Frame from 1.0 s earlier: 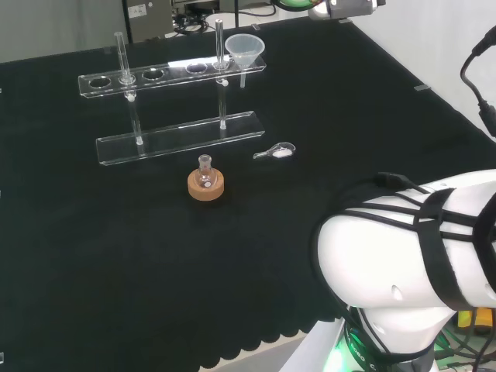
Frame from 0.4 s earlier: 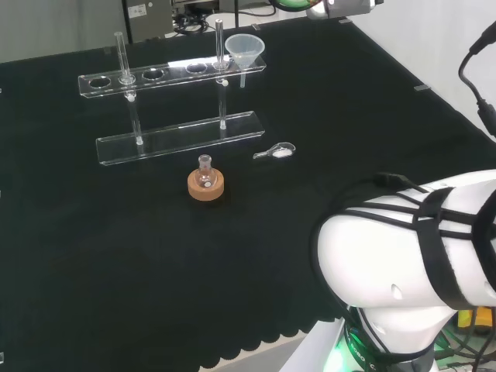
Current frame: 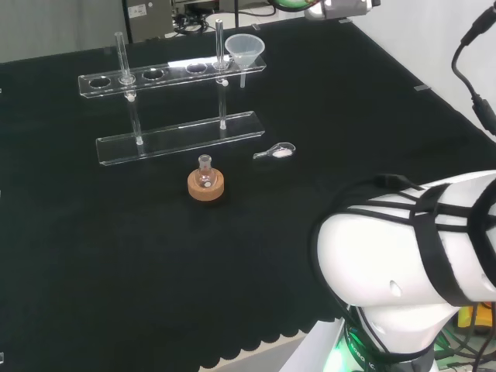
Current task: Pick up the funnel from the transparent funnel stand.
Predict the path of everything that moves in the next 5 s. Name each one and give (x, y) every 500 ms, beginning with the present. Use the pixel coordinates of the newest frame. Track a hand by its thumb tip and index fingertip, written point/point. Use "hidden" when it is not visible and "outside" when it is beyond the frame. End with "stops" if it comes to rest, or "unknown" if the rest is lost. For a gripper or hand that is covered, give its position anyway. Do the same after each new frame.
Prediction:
white robot hand: outside outside outside outside (258, 13)/(263, 2) (257, 22)/(262, 5) (255, 37)/(260, 10) (252, 48)/(255, 15) (247, 57)/(249, 21) (244, 66)/(245, 26) (245, 68)/(244, 28)

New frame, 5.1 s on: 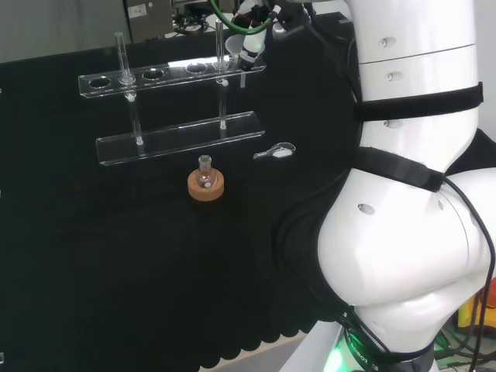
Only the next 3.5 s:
translucent plastic funnel: (244, 53) (244, 53) (244, 53) (244, 53) (244, 54) (244, 51) (244, 38) (246, 27)
white robot hand: (245, 68)/(244, 29) (246, 71)/(246, 33) (249, 70)/(247, 36) (251, 70)/(247, 37) (253, 69)/(247, 37) (253, 65)/(246, 33) (254, 55)/(247, 21) (256, 46)/(248, 11)

